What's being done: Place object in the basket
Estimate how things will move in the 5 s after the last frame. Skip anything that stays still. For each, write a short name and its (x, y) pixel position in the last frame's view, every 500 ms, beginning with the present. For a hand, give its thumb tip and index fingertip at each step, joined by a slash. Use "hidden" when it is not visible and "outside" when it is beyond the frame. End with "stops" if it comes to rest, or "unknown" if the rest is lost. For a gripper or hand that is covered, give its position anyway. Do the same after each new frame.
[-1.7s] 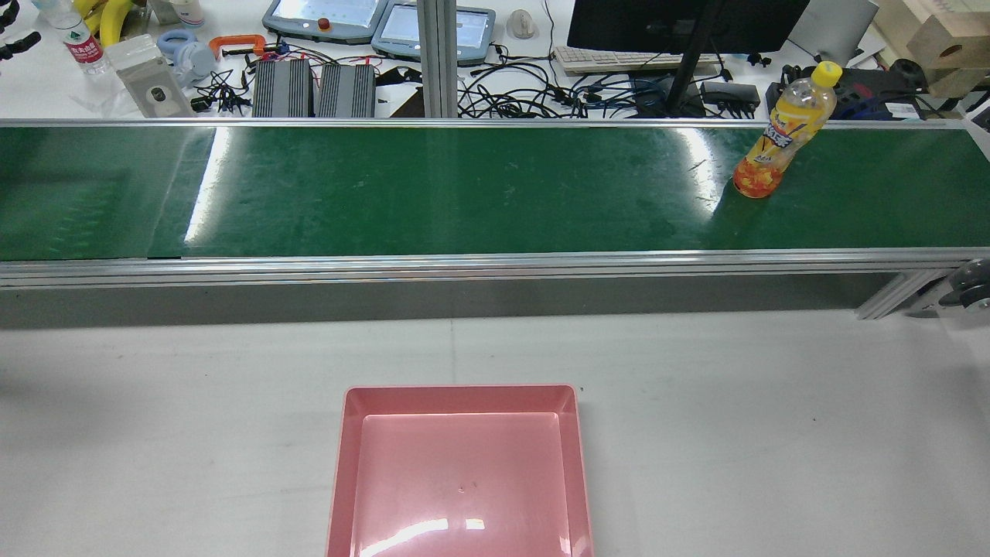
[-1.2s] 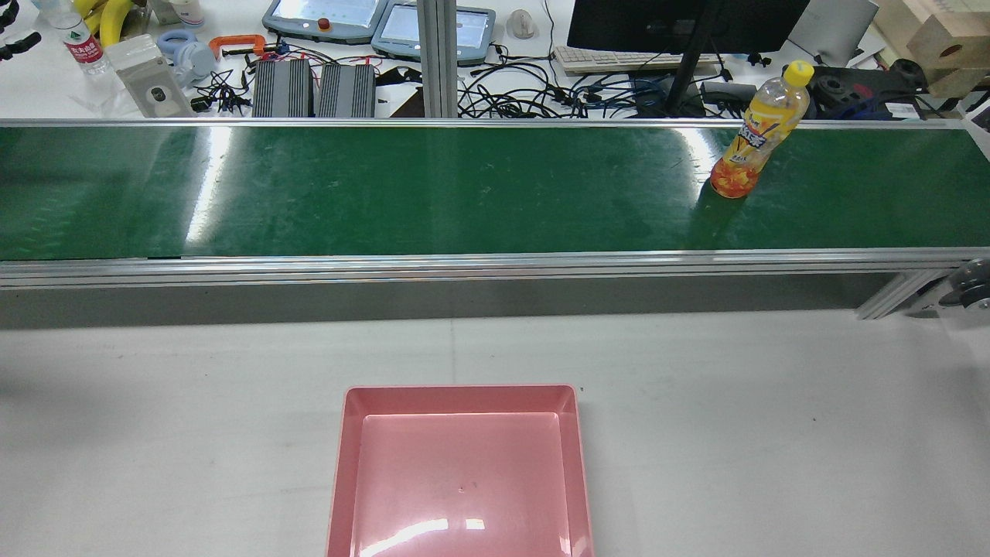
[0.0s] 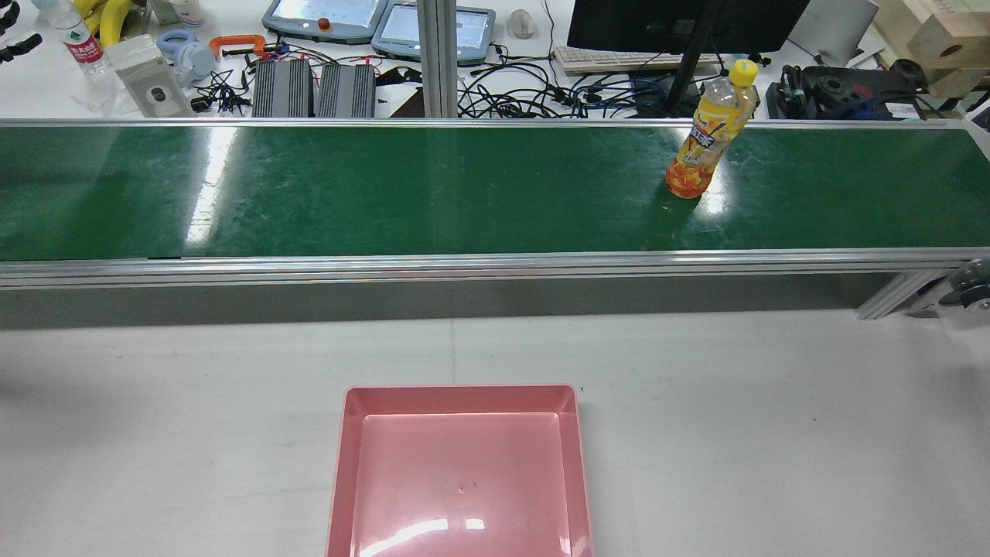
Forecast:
orange drink bottle with yellow cap: (713, 132) (688, 130) (662, 130) (645, 130) (618, 130) (595, 130) (569, 130) (547, 130) (525, 130) (498, 129) (474, 128)

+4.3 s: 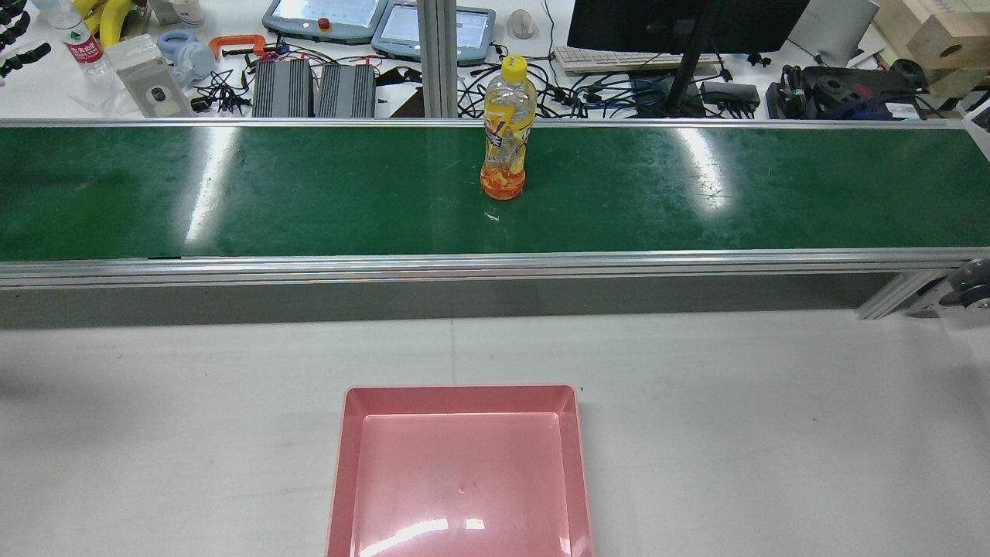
orange drink bottle with yellow cap: (507, 130) (484, 129) (459, 128) (439, 128) (416, 128) (389, 128) (362, 128) (333, 127) (308, 127) (283, 127) (258, 127)
five-fingered robot hand: (0, 84)/(19, 2) (1, 82)/(19, 2) (2, 81)/(19, 2) (3, 80)/(19, 2) (6, 78)/(21, 2) (73, 89)/(92, 11) (177, 108)/(205, 25) (189, 104)/(217, 10) (174, 124)/(197, 27) (129, 149)/(160, 50) (136, 142)/(165, 43)

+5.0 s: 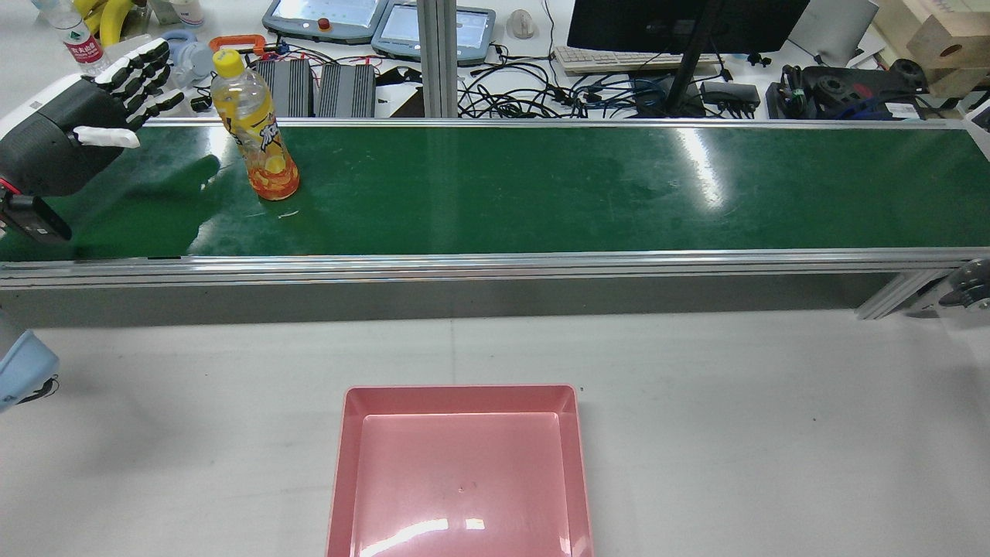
orange drink bottle with yellow cap: (255, 127) (229, 127) (203, 127) (176, 127) (155, 127) (150, 123) (155, 112) (247, 177) (353, 257) (460, 336) (496, 381)
five-fingered robot hand: (138, 141)/(166, 42) (148, 133)/(172, 35) (153, 129)/(177, 29) (156, 128)/(183, 29) (170, 120)/(188, 49) (177, 113)/(192, 84) (190, 102)/(199, 65) (285, 177)/(295, 131) (395, 267)/(408, 213) (505, 357)/(521, 294) (520, 394)/(563, 277)

